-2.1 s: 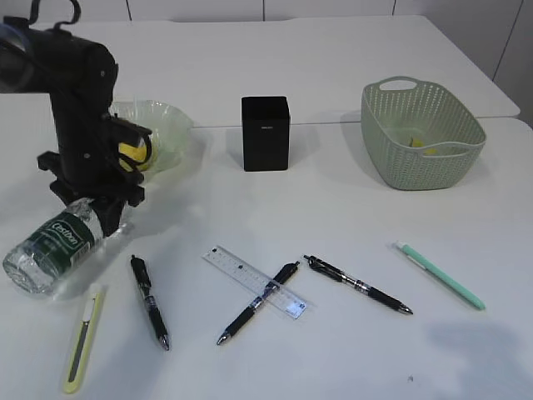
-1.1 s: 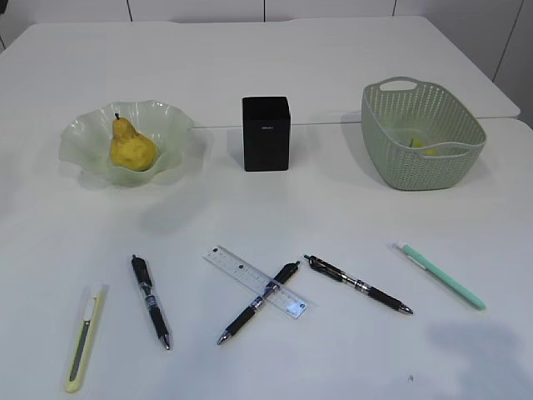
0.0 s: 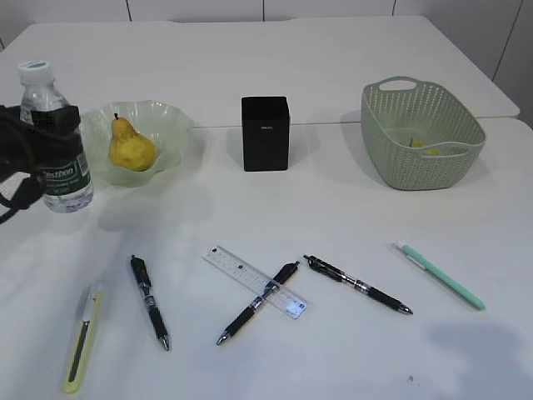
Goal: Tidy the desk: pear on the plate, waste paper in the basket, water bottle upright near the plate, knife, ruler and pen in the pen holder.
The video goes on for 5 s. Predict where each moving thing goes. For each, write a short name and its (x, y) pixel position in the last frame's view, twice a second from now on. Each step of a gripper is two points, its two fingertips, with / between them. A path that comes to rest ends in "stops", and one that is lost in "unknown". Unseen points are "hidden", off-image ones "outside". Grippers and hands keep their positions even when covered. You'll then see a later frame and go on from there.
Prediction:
clear water bottle with green label: (55, 139) (83, 142) (87, 152) (90, 163) (91, 169) stops
robot's left gripper: (46, 111)/(73, 113) (73, 115)/(97, 116) (77, 122)/(101, 124) (83, 142)/(107, 144) (80, 142)/(110, 143) (72, 137)/(112, 139) (56, 109)/(98, 111) (19, 59)/(67, 61) outside/(3, 85) outside outside/(20, 196)

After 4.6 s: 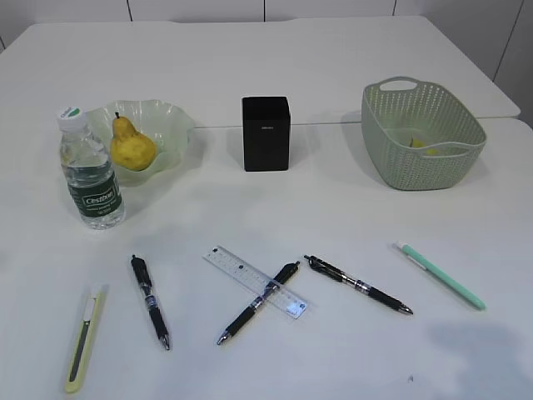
yellow utility knife: (84, 338) (84, 338) (84, 338) (84, 338) (84, 338) (84, 338) (84, 338) (83, 338) (71, 345) (53, 360) (70, 317)
robot's left gripper: outside (7, 213)/(50, 214) (60, 272)/(100, 273) (65, 286)/(101, 288) (67, 298)/(106, 300) (66, 313)/(106, 315) (67, 323)/(106, 325) (71, 325)/(106, 327) (73, 333)/(81, 335) (49, 361)/(57, 363) (64, 317)/(72, 318)

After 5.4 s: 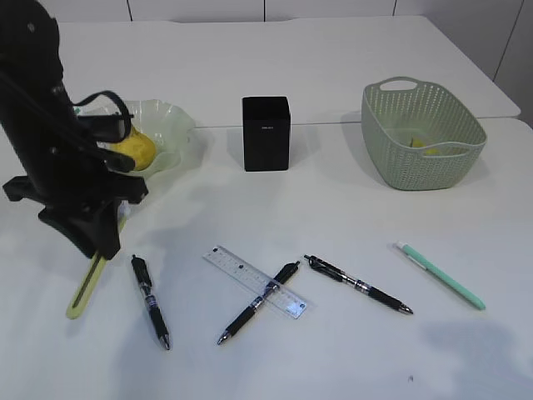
yellow utility knife: (98, 261) (139, 162) (191, 62) (251, 50) (254, 57) (261, 70) (261, 89) (259, 94) hidden hidden (253, 126)
robot's left gripper: (95, 257)/(103, 257) (139, 154)/(146, 154) (183, 52)/(189, 52) (248, 41)/(254, 42) (251, 52)/(257, 53) (258, 52)/(264, 53) (260, 84)/(266, 84) (255, 90)/(261, 91) (252, 94)/(264, 95) (247, 86)/(269, 87) (239, 9)/(264, 14)

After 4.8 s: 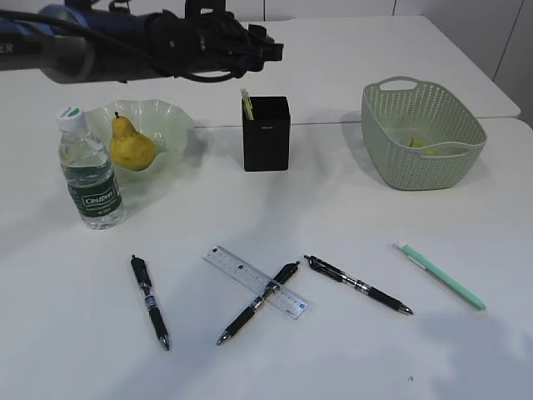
robot's left gripper: (245, 41)/(269, 43) outside outside outside outside outside outside stops
robot's right gripper: outside outside outside (481, 258)/(523, 253) (445, 220)/(480, 214) (434, 251)/(465, 242) (418, 265)/(445, 248) (422, 275)/(448, 257) (421, 280)/(446, 262) (420, 279)/(446, 261) (418, 275)/(445, 258)

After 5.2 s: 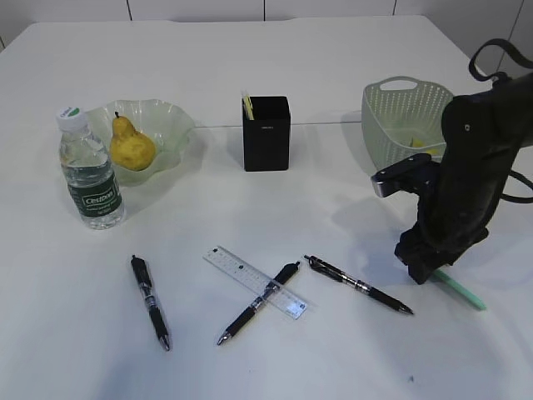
mint green utility knife: (440, 276) (440, 276) (434, 288) (406, 262) (358, 181) (310, 99) (290, 55) (288, 43) (264, 65) (263, 73) (264, 86)
robot's right gripper: (418, 278)/(445, 260) (421, 280)/(443, 267) (427, 286)/(434, 282) (395, 255)/(402, 254) (343, 146)/(350, 146) (301, 77)/(306, 77) (286, 53)/(290, 52) (285, 33)/(289, 32) (255, 63)/(259, 61) (256, 69)/(260, 66) (259, 85)/(263, 83)

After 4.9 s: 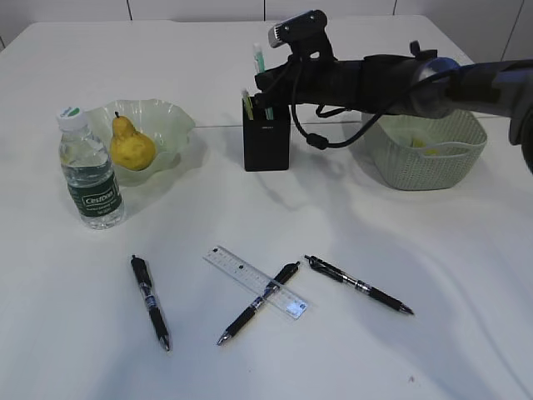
mint green utility knife: (264, 85) (265, 89) (259, 123) stops
robot's right gripper: (259, 82)/(263, 80) (258, 86)/(264, 83) (256, 85)/(267, 81) (255, 20)/(268, 19) (315, 63)/(328, 60) (361, 25)/(385, 21) (281, 82)/(309, 72) (284, 174)/(310, 159) (277, 201)/(302, 187) (272, 265)/(297, 249) (256, 269)/(282, 248)

